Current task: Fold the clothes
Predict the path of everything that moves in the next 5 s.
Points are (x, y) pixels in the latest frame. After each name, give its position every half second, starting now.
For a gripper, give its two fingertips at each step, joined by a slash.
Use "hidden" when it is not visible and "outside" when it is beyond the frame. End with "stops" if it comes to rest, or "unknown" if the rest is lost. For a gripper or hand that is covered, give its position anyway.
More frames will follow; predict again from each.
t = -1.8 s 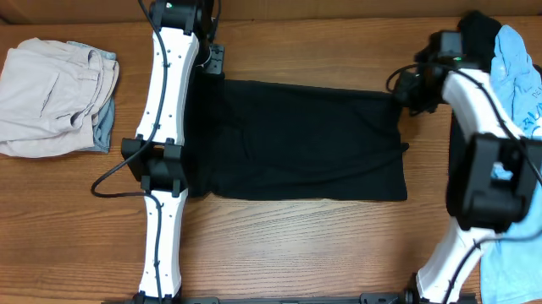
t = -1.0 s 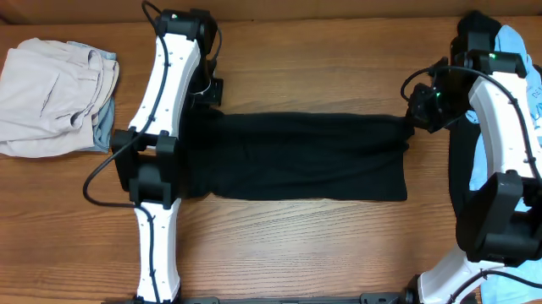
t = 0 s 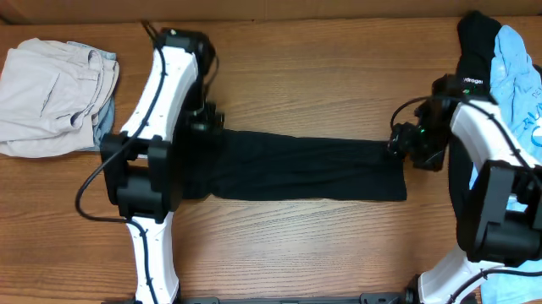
black shirt: (278, 164) (278, 164) (286, 163) (297, 162) (295, 161) (293, 160) (292, 160) (294, 162) (260, 163) (272, 168) (293, 173)
robot's left gripper: (170, 139)/(211, 143) (133, 68)/(186, 66) (118, 67)/(172, 63) (108, 64)/(163, 60) (124, 70)/(174, 68) (139, 77)/(187, 75) (201, 135)/(238, 134) (223, 169)/(255, 164) (211, 169)/(211, 169) (213, 124)/(214, 124) (290, 152)/(313, 164)
robot's right gripper: (385, 154)/(414, 165) (381, 167)/(399, 174) (394, 169)/(395, 169) (445, 144)/(446, 145) (346, 137)/(347, 137) (292, 149)/(331, 149) (349, 122)/(389, 130) (350, 122)/(390, 130) (350, 122)/(390, 130) (350, 120)/(389, 127) (392, 95)/(430, 112)

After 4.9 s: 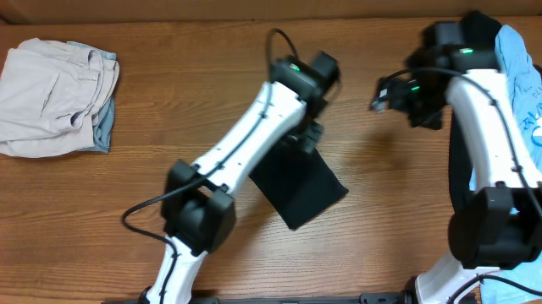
black shirt: (293, 173) (293, 173) (293, 173) (293, 173) (293, 173) (293, 173) (294, 172) (296, 175) (296, 177) (296, 177) (291, 189)
robot's left gripper: (287, 146)/(302, 154) (292, 161)/(321, 177) (312, 148)/(345, 169) (166, 57)/(216, 51) (106, 72)/(158, 59) (100, 85)/(150, 72) stops
robot's right gripper: (374, 107)/(413, 120) (441, 58)/(477, 81) (440, 65)/(477, 88) (344, 80)/(385, 85) (254, 140)/(295, 128) (274, 145)/(292, 141) (303, 146)/(303, 146) (339, 171)/(339, 171) (306, 141)/(336, 138) (270, 179)/(290, 173) (285, 191)/(285, 191)

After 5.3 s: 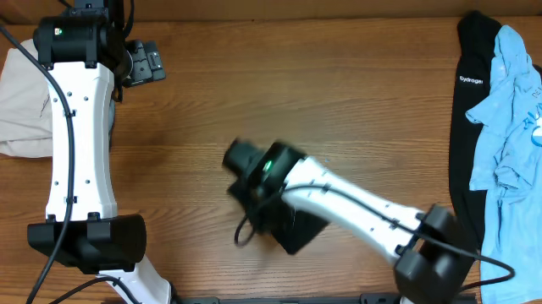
black shirt: (284, 206) (283, 213) (283, 213) (291, 206) (298, 199) (302, 197) (293, 192) (271, 185) (263, 183) (263, 185) (242, 155)
robot's left gripper: (101, 84)/(151, 71) (101, 83)/(151, 71) (101, 82)/(151, 70) (104, 86)/(153, 74) (127, 83)/(174, 78) (275, 155)/(299, 183) (234, 181)/(269, 199) (196, 155)/(232, 167) (258, 164)/(276, 192) (265, 202)/(283, 230) (247, 202)/(257, 213)
robot's right gripper: (272, 227)/(272, 227) (283, 223)/(307, 216) (282, 194)/(307, 190) (316, 201)/(340, 201) (333, 158)/(359, 161) (376, 90)/(412, 103) (387, 92)/(424, 106) stops

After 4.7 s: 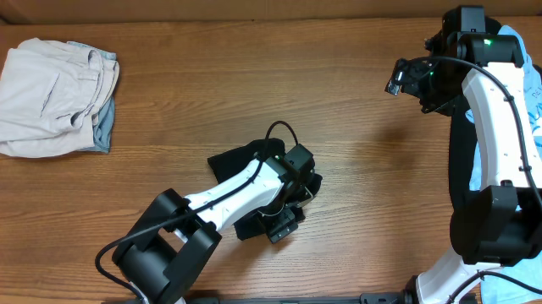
black shirt: (263, 186) (229, 134) (192, 92) (141, 87) (91, 82) (61, 79) stops
robot's left gripper: (258, 210)/(278, 236) (244, 181)/(245, 181) (179, 71)/(181, 71) (27, 54)/(29, 53) (39, 84)/(44, 82) (73, 64)/(113, 48) (24, 37)/(82, 21) (42, 55)/(96, 39) stops
robot's right gripper: (387, 91)/(424, 105) (387, 91)/(424, 105) (387, 91)/(424, 105) (387, 91)/(424, 106) (386, 94)/(423, 109) (385, 90)/(423, 104) (401, 57)/(445, 72) (443, 57)/(493, 80) (468, 44)/(521, 73) (427, 120)/(467, 133) (392, 169)/(428, 175)

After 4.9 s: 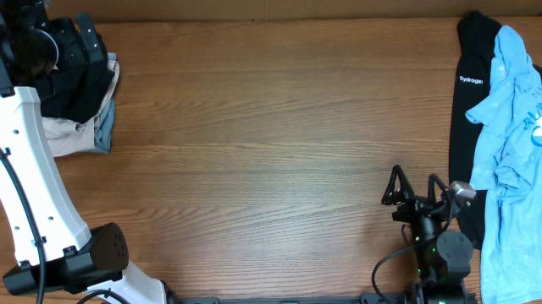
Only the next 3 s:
robot's left gripper: (43, 55)/(97, 39) (43, 55)/(97, 39) (43, 55)/(97, 39) (112, 39)/(171, 40) (140, 114)/(191, 118) (143, 174)/(188, 174) (142, 178)/(188, 179)

